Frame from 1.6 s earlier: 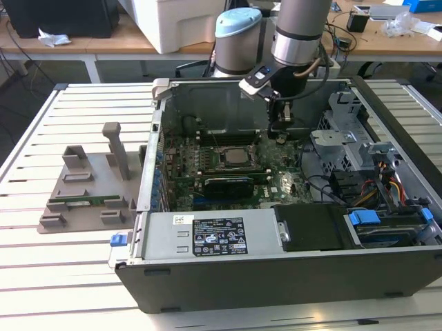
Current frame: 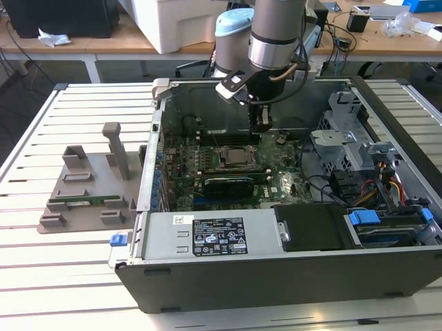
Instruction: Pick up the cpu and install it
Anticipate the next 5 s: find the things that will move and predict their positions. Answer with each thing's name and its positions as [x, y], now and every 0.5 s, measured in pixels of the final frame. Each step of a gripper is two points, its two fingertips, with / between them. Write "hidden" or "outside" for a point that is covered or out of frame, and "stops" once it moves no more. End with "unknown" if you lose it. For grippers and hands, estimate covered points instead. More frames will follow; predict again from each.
gripper: [253, 140]/[253, 140] [247, 144]/[247, 143] [235, 148]/[235, 148] [229, 150]/[229, 150] [226, 152]/[226, 151] [224, 153]/[224, 153] [226, 154]/[226, 154] [236, 154]/[236, 153] [242, 154]/[242, 153] [244, 144]/[244, 144] [245, 135]/[245, 135]

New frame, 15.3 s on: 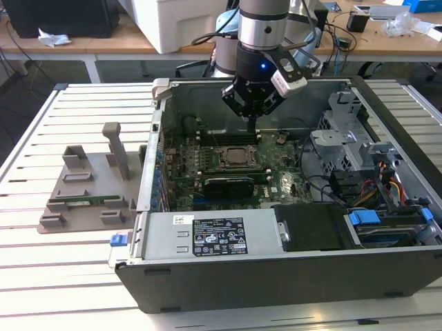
gripper: [250, 130]/[250, 130] [247, 130]/[247, 130] [243, 130]/[243, 130] [241, 130]/[241, 131] [238, 131]/[238, 131] [236, 131]/[235, 131] [232, 131]/[232, 131] [231, 131]/[230, 131] [228, 131]/[228, 131] [225, 131]/[224, 131] [220, 130]/[220, 130]

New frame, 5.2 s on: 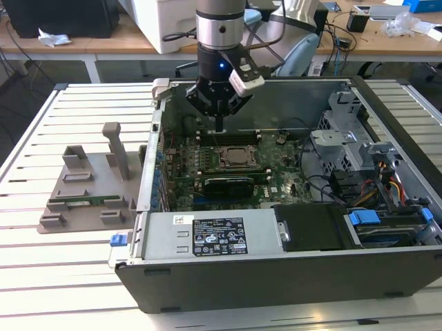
metal CPU socket lever: [216, 141] [216, 141] [216, 141] [216, 141] [217, 141] [217, 140] [218, 139] [221, 139] [230, 140] stops
gripper: [217, 130]/[217, 130] [211, 128]/[210, 128] [206, 127]/[206, 127] [202, 125]/[202, 125] [203, 127]/[202, 127] [207, 127]/[207, 127] [211, 127]/[210, 127] [215, 127]/[214, 127] [222, 127]/[221, 127] [223, 127]/[223, 127] [223, 133]/[223, 133]

